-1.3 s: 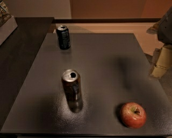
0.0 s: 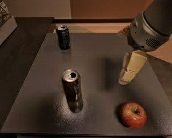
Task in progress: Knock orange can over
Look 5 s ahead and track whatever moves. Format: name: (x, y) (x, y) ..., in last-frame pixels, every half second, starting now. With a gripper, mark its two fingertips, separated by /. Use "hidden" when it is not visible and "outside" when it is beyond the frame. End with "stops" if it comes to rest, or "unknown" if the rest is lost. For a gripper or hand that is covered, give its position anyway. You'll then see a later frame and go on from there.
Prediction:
orange soda can: (72, 85) (72, 85) (72, 85) (72, 85) (72, 85) (72, 86) (72, 84) (74, 80) (75, 75) (78, 72) (81, 73)
robot gripper: (123, 83)/(118, 34) (103, 89)/(99, 41) (88, 95)/(86, 48) (78, 101)/(77, 54) (74, 107)/(70, 59) (67, 99)/(66, 69) (65, 93)/(65, 70) (66, 88)/(64, 66) (68, 84)/(65, 62) (71, 83)/(67, 62) (76, 85)/(73, 65)

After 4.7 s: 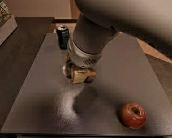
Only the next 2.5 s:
orange soda can: (79, 72) (83, 73) (86, 74) (88, 75) (87, 76) (84, 77)
robot gripper: (73, 84)/(69, 63) (77, 85)/(74, 65) (81, 85)/(78, 67) (84, 87)/(81, 69) (87, 91)/(81, 67) (89, 97)/(80, 62)

